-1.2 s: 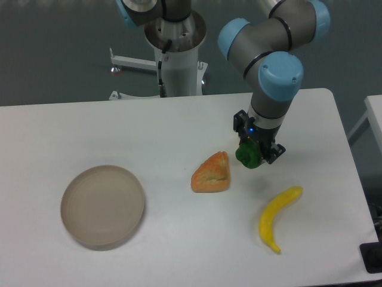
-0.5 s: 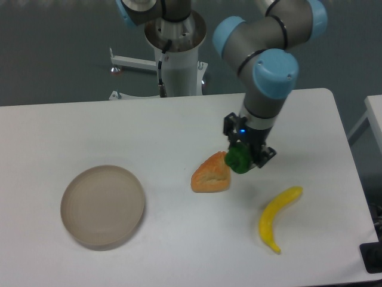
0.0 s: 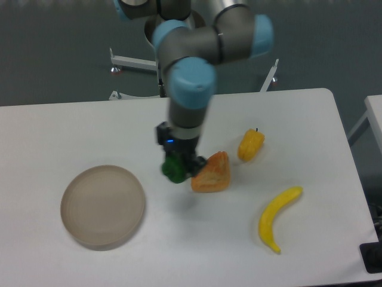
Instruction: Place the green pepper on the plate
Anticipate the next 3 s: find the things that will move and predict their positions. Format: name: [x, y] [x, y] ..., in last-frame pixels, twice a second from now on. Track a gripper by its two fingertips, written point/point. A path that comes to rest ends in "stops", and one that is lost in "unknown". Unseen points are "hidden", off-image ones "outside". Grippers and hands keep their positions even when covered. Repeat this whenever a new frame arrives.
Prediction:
green pepper: [176, 168] [120, 180] [94, 196] [90, 203] [92, 202] stops
gripper: [179, 170]/[175, 166] [112, 185]/[108, 181] [99, 200]/[85, 184] [100, 202]/[79, 179] [177, 188]/[150, 168] [246, 162]/[221, 140] [257, 160]/[236, 135]

